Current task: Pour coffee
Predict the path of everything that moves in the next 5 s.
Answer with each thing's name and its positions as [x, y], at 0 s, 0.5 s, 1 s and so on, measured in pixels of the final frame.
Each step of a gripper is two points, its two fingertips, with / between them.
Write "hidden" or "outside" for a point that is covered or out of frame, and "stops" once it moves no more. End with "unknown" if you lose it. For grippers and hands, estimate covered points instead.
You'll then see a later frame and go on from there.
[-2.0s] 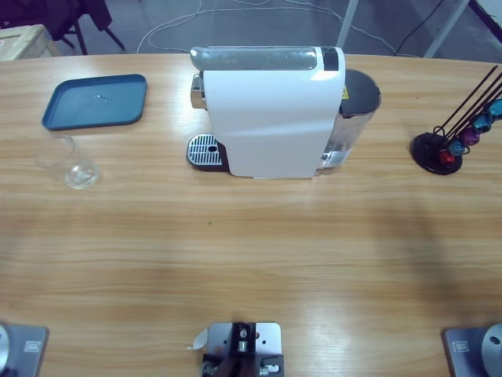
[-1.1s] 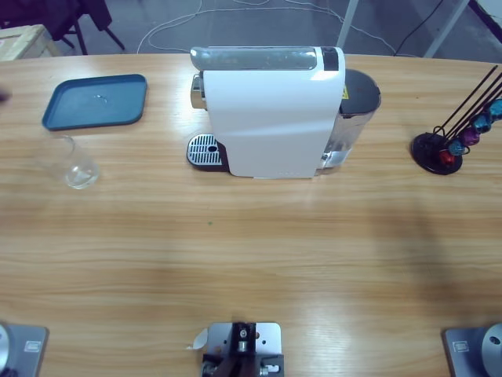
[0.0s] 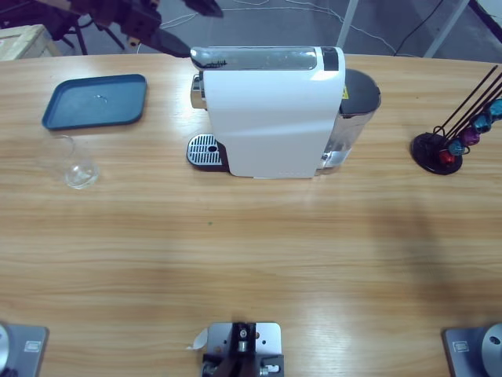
silver coffee machine lid: [253, 58] [253, 58] [253, 58] [275, 24] [306, 15] [312, 14] stops
left gripper: [194, 54]/[223, 16] [197, 70]/[217, 46] [195, 57]/[200, 51] outside outside [110, 155]/[67, 101] [115, 146]/[71, 96] [118, 138]/[72, 88] [118, 138]/[72, 88] [119, 138]/[73, 88] [124, 137]/[79, 87]
right gripper: outside outside outside outside outside [495, 124]/[500, 98] [472, 114]/[500, 89] [486, 112]/[500, 93] [483, 114]/[500, 95] [479, 116]/[500, 98] [480, 116]/[500, 98]

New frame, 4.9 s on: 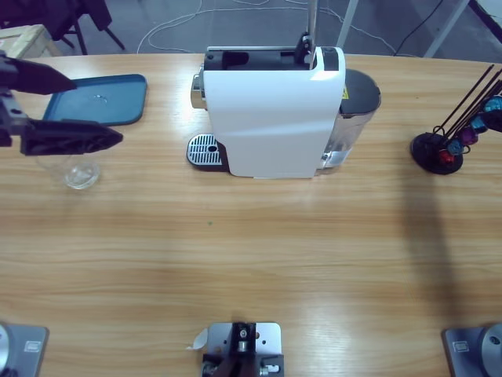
blue coffee capsule: [493, 106] [494, 107] [495, 108] [496, 109] [496, 109] [497, 109] [497, 109] [497, 108] [497, 108] [500, 98] hidden
left gripper: [123, 137]/[78, 87] [128, 139]/[83, 88] [130, 142]/[86, 91] [131, 145]/[87, 94] [132, 148]/[88, 97] [134, 150]/[90, 99] [136, 153]/[92, 102] [138, 154]/[94, 103] [140, 156]/[96, 105] [143, 162]/[99, 109] [144, 167]/[101, 115]
right gripper: [479, 116]/[500, 98] [482, 116]/[500, 99] [481, 116]/[500, 99] [479, 115]/[500, 98] [476, 115]/[500, 97] [477, 115]/[500, 98] [480, 115]/[500, 99] [486, 115]/[500, 102] [486, 114]/[500, 102] [493, 98]/[500, 89] outside

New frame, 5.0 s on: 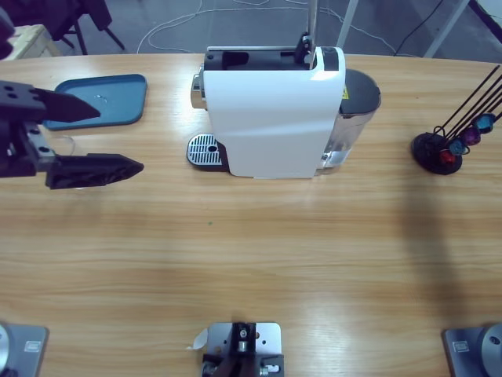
blue coffee capsule: hidden hidden [426, 103] [212, 8] [220, 35] [225, 42] [230, 50] [234, 55] stops
left gripper: [144, 167]/[101, 115] [147, 170]/[104, 117] [74, 211]/[37, 151] [46, 218]/[9, 160] [49, 224]/[11, 169] [50, 222]/[12, 168] [50, 221]/[12, 166] [52, 221]/[13, 167] stops
right gripper: outside outside [416, 125]/[436, 101] [220, 27]/[229, 6] [224, 57]/[231, 36] [227, 60]/[234, 40] [230, 63]/[237, 45] [230, 63]/[235, 47] [226, 61]/[225, 46] stops

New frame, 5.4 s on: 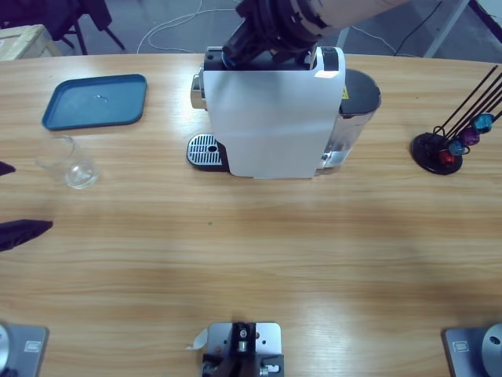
silver coffee machine lid: [312, 14] [314, 14] [315, 14] [307, 14] [297, 14] [270, 42] [253, 59] stops
clear glass cup: [67, 162] [67, 162] [67, 162] [67, 162] [67, 162] [67, 162] [67, 162] [67, 162] [67, 162] [69, 162] [87, 153]
left gripper: [53, 223]/[16, 170] [53, 220]/[16, 166] [54, 218]/[16, 165] [49, 210]/[10, 157] [42, 200]/[4, 146] [46, 200]/[7, 148] [47, 197]/[7, 148] [27, 144]/[17, 140] [67, 150]/[46, 143] [95, 154]/[68, 144] [117, 153]/[91, 132]
right gripper: [227, 60]/[223, 50] [223, 42]/[218, 33] [302, 92]/[308, 84] outside outside outside [212, 60]/[224, 39] [271, 129]/[315, 98] [264, 148]/[312, 110] [259, 162]/[307, 120] [275, 164]/[325, 123]

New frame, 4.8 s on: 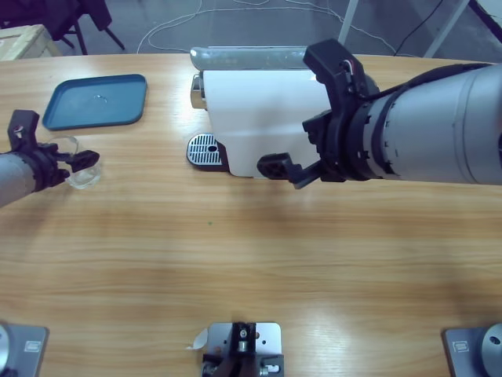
clear glass cup: [71, 162] [111, 139] [149, 135] [188, 132] [195, 132] stops
left gripper: [100, 155]/[75, 143] [142, 152]/[114, 116] [176, 148]/[156, 113] [210, 145]/[198, 109] [197, 145]/[182, 106] [163, 147]/[143, 101] [135, 160]/[104, 116] [120, 156]/[84, 115] stops
right gripper: [257, 166]/[303, 125] [303, 163]/[358, 119] [331, 177]/[396, 136] [360, 191]/[434, 152] [368, 171]/[441, 134] [374, 133]/[440, 98] outside [339, 32]/[344, 24] [329, 38]/[334, 30] [326, 47]/[330, 39] [328, 34]/[332, 26]

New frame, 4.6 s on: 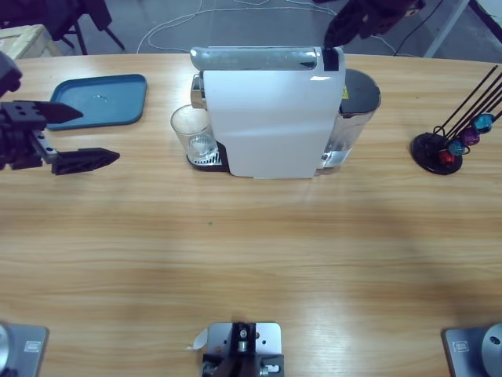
left gripper: [120, 156]/[84, 115] [119, 156]/[82, 116] [118, 156]/[81, 116] [117, 156]/[80, 116] [117, 156]/[79, 115] [111, 153]/[73, 111] [88, 162]/[51, 120] [70, 181]/[35, 143] [71, 178]/[40, 146] [64, 181]/[34, 146] [56, 184]/[28, 146]
right gripper: [325, 49]/[329, 41] [328, 30]/[333, 22] [328, 24]/[333, 16] [323, 37]/[328, 28] [322, 43]/[326, 33] [338, 52]/[343, 42] [382, 131]/[399, 105] [417, 222]/[454, 176] [426, 207]/[471, 166] [432, 207]/[478, 165] [439, 207]/[485, 165]

